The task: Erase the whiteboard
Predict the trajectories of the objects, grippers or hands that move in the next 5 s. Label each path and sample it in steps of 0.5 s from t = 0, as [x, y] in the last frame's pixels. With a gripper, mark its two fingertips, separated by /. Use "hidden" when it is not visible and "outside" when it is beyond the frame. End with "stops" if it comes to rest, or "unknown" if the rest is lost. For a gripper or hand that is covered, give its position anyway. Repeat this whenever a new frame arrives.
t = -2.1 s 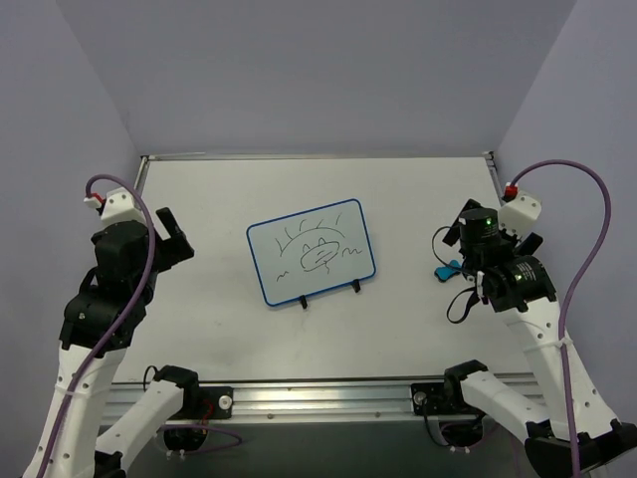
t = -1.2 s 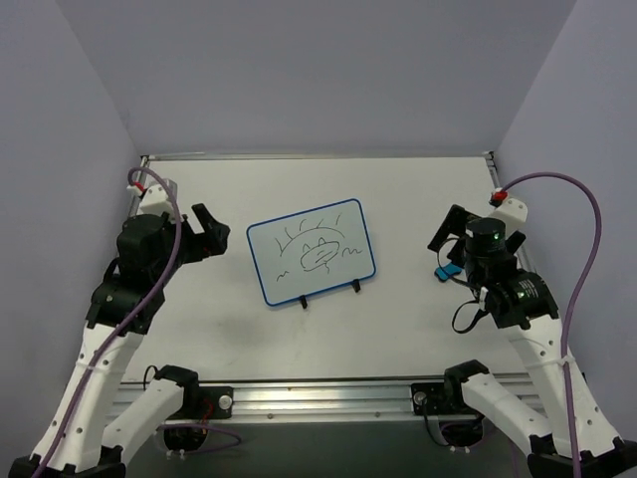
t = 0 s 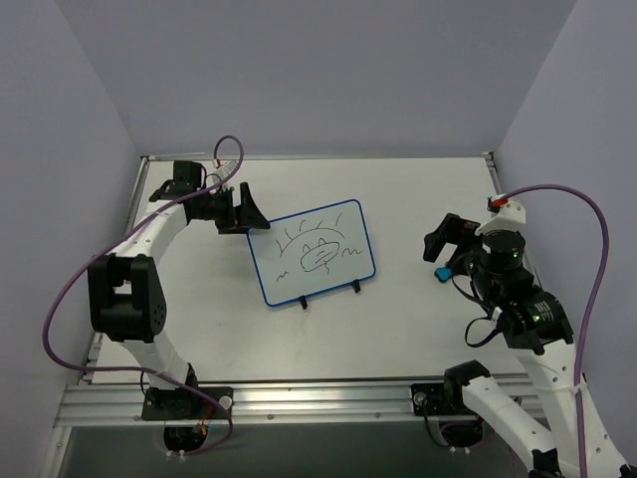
robot's left gripper: [251, 228]/[269, 224] [257, 231]/[269, 230] [263, 232]/[268, 233] [270, 236]/[270, 236] [269, 240]/[269, 240] [269, 239]/[269, 239] [274, 238]/[275, 239] stops
robot's right gripper: [426, 237]/[463, 245] [424, 240]/[461, 247] [420, 241]/[457, 247] [415, 247]/[450, 254] [426, 241]/[458, 261] [455, 244]/[480, 265] [441, 269]/[456, 282] [439, 261]/[454, 275] [441, 257]/[452, 272] [443, 257]/[450, 268] [442, 255]/[449, 268]

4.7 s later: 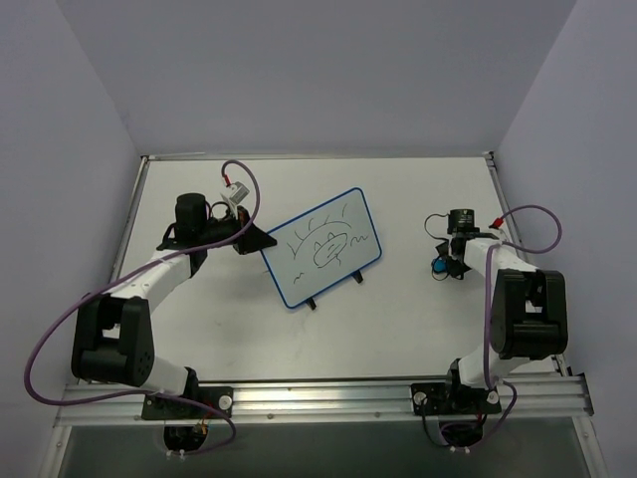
blue bone-shaped eraser: [444, 264] [444, 264] [443, 263] [443, 263] [445, 259] [386, 248] [326, 248] [299, 248] [299, 243] [298, 253] [302, 253]
robot's right gripper: [444, 257]/[449, 266] [444, 253]/[450, 267] [443, 254]/[448, 267] [441, 259]/[445, 269] [443, 260]/[446, 266] [386, 239]/[392, 240] [318, 253]/[324, 251] [291, 252]/[297, 249] [298, 241]/[304, 238] [291, 248]/[297, 246] [292, 268]/[298, 265]

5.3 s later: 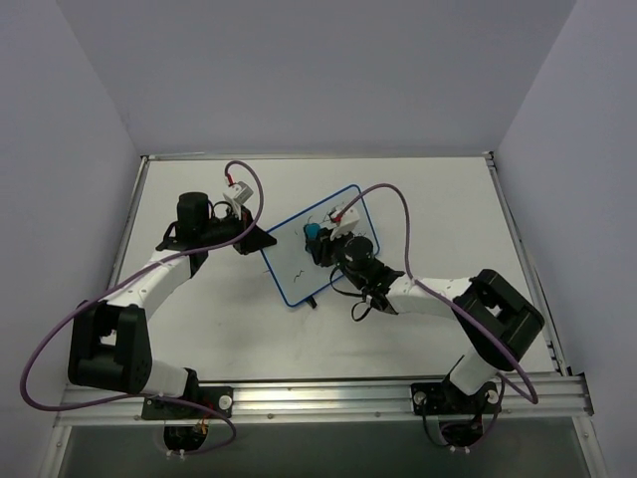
blue bone-shaped eraser: [313, 237] [297, 232] [288, 230] [321, 215] [342, 207] [323, 222] [337, 227] [338, 238] [308, 253] [332, 251] [344, 255]
robot's right gripper: [309, 238]/[315, 236] [315, 218]/[321, 217] [282, 234]/[288, 232] [329, 201]/[335, 201] [345, 203]/[351, 203] [311, 224]/[317, 223] [341, 230]/[346, 230] [339, 237]/[345, 237] [298, 255]/[304, 255] [327, 251]/[332, 252] [341, 255]/[346, 257]

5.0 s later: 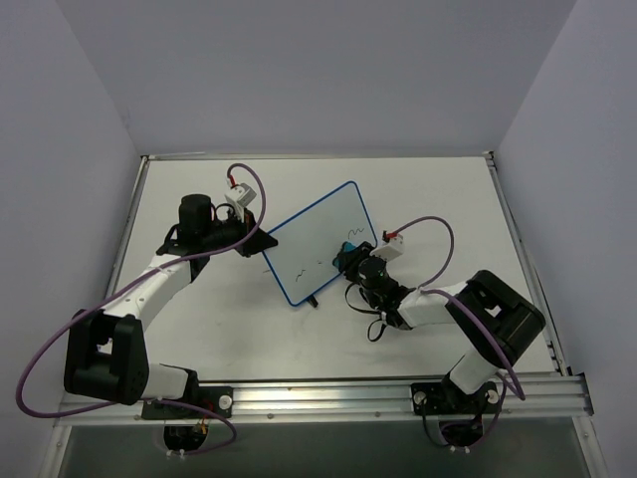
blue bone-shaped eraser: [344, 255] [342, 254] [288, 273] [312, 269] [306, 254] [295, 239] [328, 232] [360, 226] [351, 212] [347, 202] [359, 239]
robot's right gripper: [341, 255]/[346, 257] [337, 255]/[342, 256] [278, 277]/[283, 276] [292, 271]/[298, 271] [322, 259]/[328, 259] [279, 242]/[285, 241] [340, 227]/[345, 228] [356, 226]/[361, 228] [350, 222]/[355, 223] [333, 185]/[338, 185] [357, 246]/[362, 247]

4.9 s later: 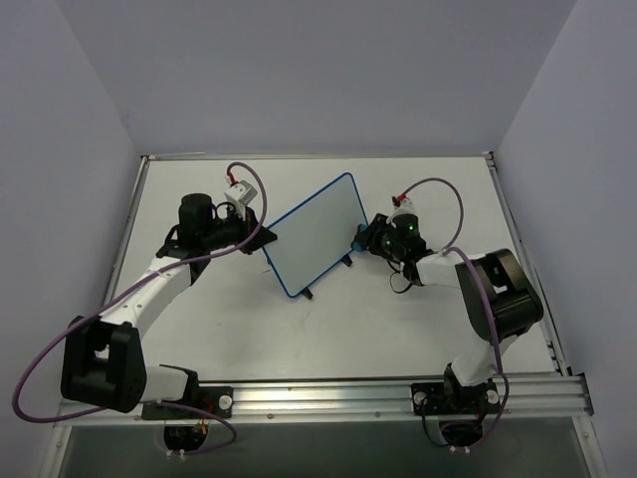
blue-framed whiteboard: [316, 236] [317, 236] [317, 236] [317, 236] [317, 236] [317, 236] [317, 236] [317, 236] [314, 238] [309, 240] [302, 239]
blue bone-shaped eraser: [360, 238] [350, 245] [301, 253] [307, 257] [343, 241] [429, 235] [451, 250] [452, 258] stops
robot's left gripper: [274, 235]/[275, 235] [275, 235]/[276, 235] [276, 235]/[276, 236] [274, 235]/[275, 235] [275, 235]/[275, 236] [275, 235]/[275, 236] [275, 236]/[275, 236] [275, 236]/[276, 236] [274, 237]/[275, 237] [269, 242]/[270, 242] [251, 237]/[258, 242]
robot's right gripper: [356, 236]/[360, 238] [345, 244]/[350, 245] [296, 254]/[301, 253] [274, 273]/[280, 272] [340, 232]/[346, 232] [449, 219]/[455, 223] [453, 242]/[458, 245] [447, 255]/[453, 259] [434, 228]/[464, 244] [433, 224]/[464, 240] [428, 224]/[459, 239]

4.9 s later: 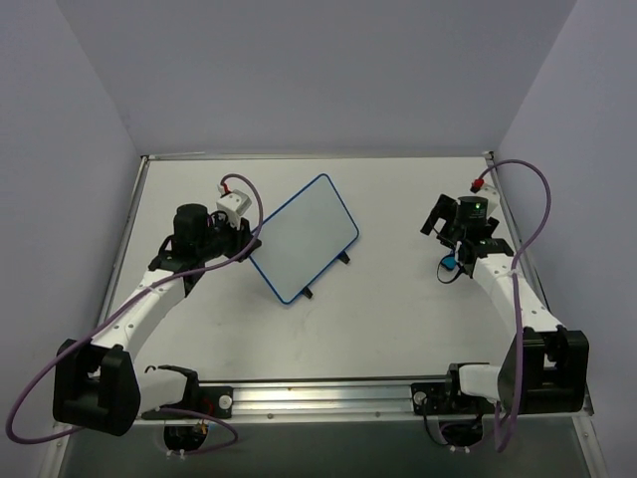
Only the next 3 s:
robot's left gripper: [253, 237]/[260, 241] [240, 238]/[253, 244] [233, 236]/[250, 244] [206, 225]/[240, 236] [78, 271]/[126, 253] [68, 286]/[120, 270] [86, 281]/[135, 268]
robot's right gripper: [429, 224]/[459, 239] [427, 222]/[457, 237] [425, 223]/[457, 236] [419, 222]/[451, 234] [430, 202]/[473, 211] [487, 232]/[535, 245] [488, 242]/[536, 253]

